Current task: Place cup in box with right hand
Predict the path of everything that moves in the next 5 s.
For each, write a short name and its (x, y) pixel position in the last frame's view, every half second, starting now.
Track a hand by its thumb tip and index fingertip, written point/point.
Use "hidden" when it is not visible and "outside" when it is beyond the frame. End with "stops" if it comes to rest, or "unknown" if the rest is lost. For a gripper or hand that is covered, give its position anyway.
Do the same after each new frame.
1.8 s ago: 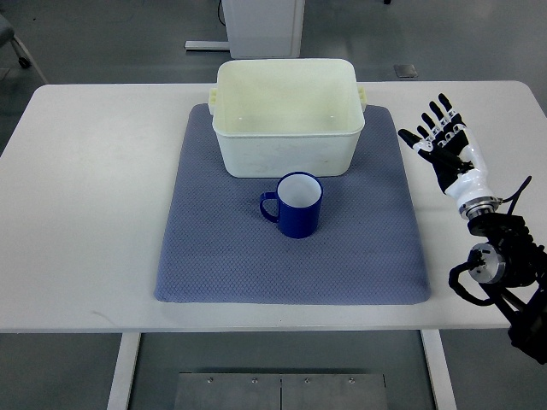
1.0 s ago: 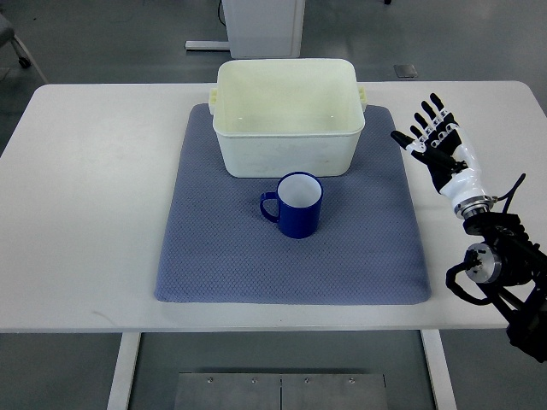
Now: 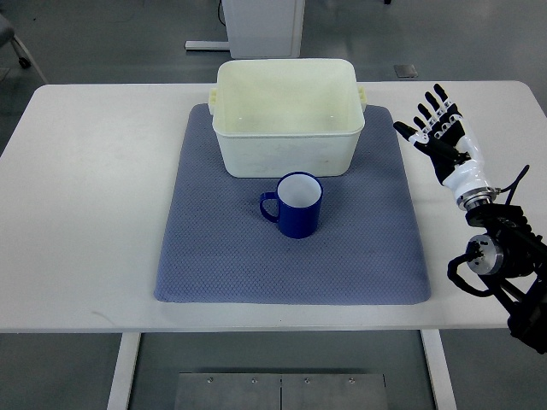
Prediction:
black and white robot hand: (394, 125)/(437, 85) (400, 128)/(439, 83) (416, 157)/(443, 101) (404, 194)/(418, 129) (376, 212)/(385, 142) (350, 217)/(359, 146) (326, 218)/(339, 148) (306, 219)/(321, 150) (294, 221)/(311, 152) (288, 218)/(308, 152) (277, 220)/(299, 153)

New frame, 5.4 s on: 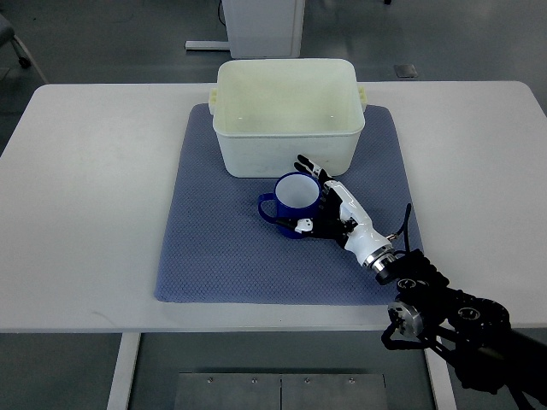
blue mug: (294, 205) (295, 205) (296, 204) (329, 191) (390, 176) (425, 125) (418, 68) (366, 51) (327, 67) (319, 74) (312, 80)
black and white robot hand: (274, 220)/(298, 155) (276, 215)/(298, 164) (278, 210)/(298, 173) (311, 198)/(331, 161) (371, 181)/(394, 146) (404, 129)/(433, 95) (394, 72)/(429, 36) (342, 57)/(376, 16) (304, 75)/(334, 32) (296, 81)/(326, 39) (289, 87)/(317, 46)

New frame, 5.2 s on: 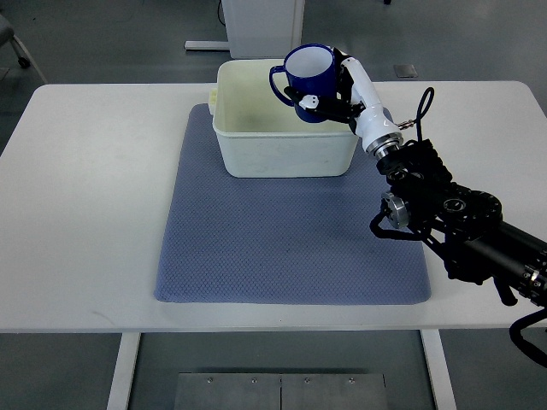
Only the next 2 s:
blue mug: (309, 83) (304, 109) (300, 135) (299, 140) (299, 140)
black and white robot hand: (285, 90)/(314, 50) (293, 87)/(323, 35) (300, 84)/(332, 20) (350, 84)/(392, 16) (387, 100)/(431, 48)

